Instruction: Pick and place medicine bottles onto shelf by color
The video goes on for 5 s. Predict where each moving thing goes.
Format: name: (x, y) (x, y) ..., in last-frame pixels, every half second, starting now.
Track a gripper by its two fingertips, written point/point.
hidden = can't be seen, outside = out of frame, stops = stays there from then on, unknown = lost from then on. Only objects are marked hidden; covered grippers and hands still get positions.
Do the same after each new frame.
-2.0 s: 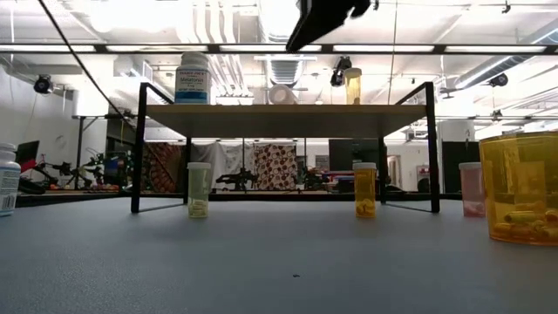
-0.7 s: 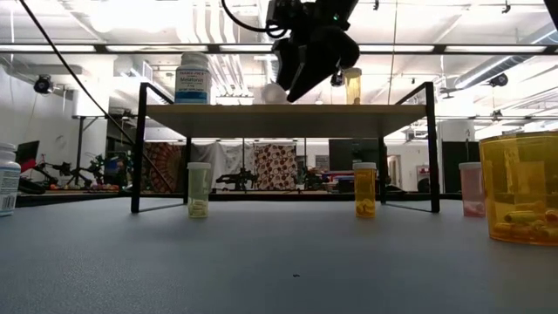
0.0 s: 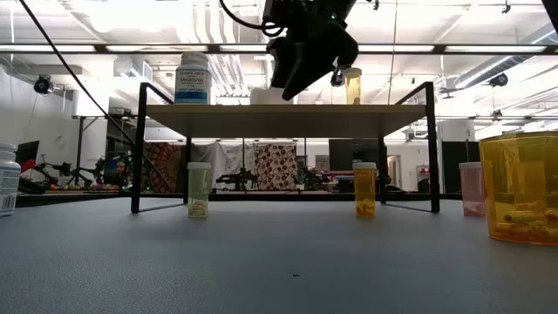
white plastic bottle: (271, 99) (271, 99) (272, 99) (273, 87) hidden hidden hidden hidden hidden hidden hidden
robot's right gripper: (285, 99)/(273, 97) (282, 100)/(277, 100) (281, 107)/(276, 108) (278, 106)/(275, 106) (285, 27)/(283, 33) outside outside outside outside stops

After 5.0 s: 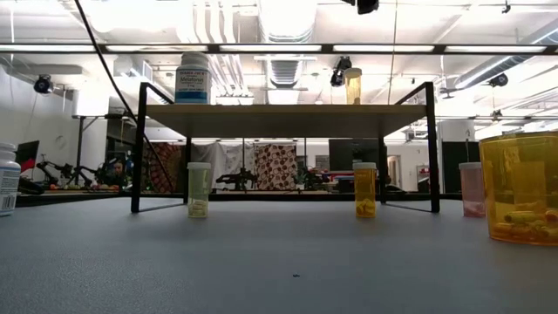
white plastic bottle: hidden (287, 52) (285, 63) (281, 79) (288, 74) (300, 82) (296, 86) stops
robot's left gripper: outside outside (284, 60)/(294, 58) (275, 72)/(286, 69) (279, 66)/(291, 62) (292, 70)/(304, 64) (287, 75)/(300, 71) (286, 75)/(302, 69) (289, 44)/(304, 34) outside outside
robot's right gripper: outside outside outside/(331, 11) outside/(331, 15) outside/(331, 15) outside/(332, 18) (329, 1)/(332, 19) (329, 1)/(333, 20) outside/(332, 17) (387, 2)/(379, 40) (367, 40)/(373, 74)

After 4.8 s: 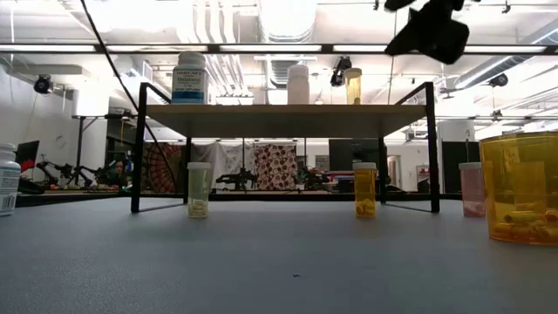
robot's right gripper: (385, 14)/(386, 52) (355, 79)/(371, 100) (351, 119)/(380, 127) (347, 150)/(379, 153) (343, 161)/(375, 162) (346, 174)/(378, 173) (352, 173)/(370, 172) (354, 174)/(371, 173) (350, 174)/(374, 172) (350, 181)/(371, 179) (354, 181)/(368, 180)

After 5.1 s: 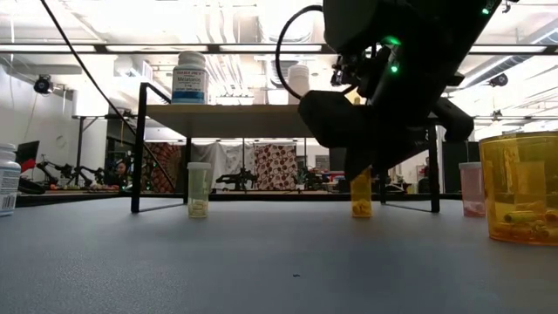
small amber pill bottle: (361, 190) (346, 114) hidden (290, 8) (306, 38) (321, 47) (333, 76) (340, 90) (341, 82) (349, 86) (350, 94)
robot's right gripper: (353, 180)/(368, 179) (335, 101)/(347, 104) outside outside (300, 31)/(307, 31) (314, 39)/(321, 40) (331, 70)/(338, 71) (335, 88)/(342, 89) (332, 70)/(335, 72) (347, 67)/(349, 70) (350, 84)/(351, 86)

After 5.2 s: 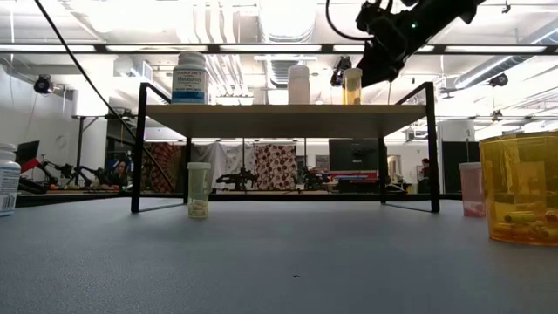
robot's right gripper: (344, 86)/(345, 88) (339, 93)/(341, 95) (338, 90)/(341, 93) (334, 70)/(337, 74) (356, 81)/(357, 82) (353, 93)/(353, 93) (351, 92)/(351, 92) (349, 80)/(349, 80) (350, 38)/(350, 38) outside outside

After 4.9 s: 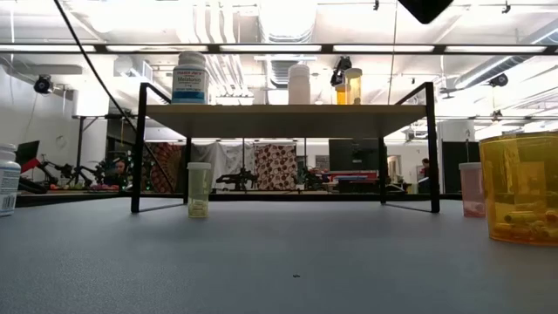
large amber pill bottle: (526, 188) (526, 188) (526, 188) (526, 188) (509, 165) (396, 51) (288, 14) (251, 38) (249, 61) (249, 71) (249, 79)
robot's right gripper: outside (526, 21)/(526, 21) outside outside/(555, 142) (556, 137)/(556, 137) outside outside (252, 16)/(252, 16) (252, 44)/(252, 44) (255, 59)/(255, 59) (258, 70)/(258, 70)

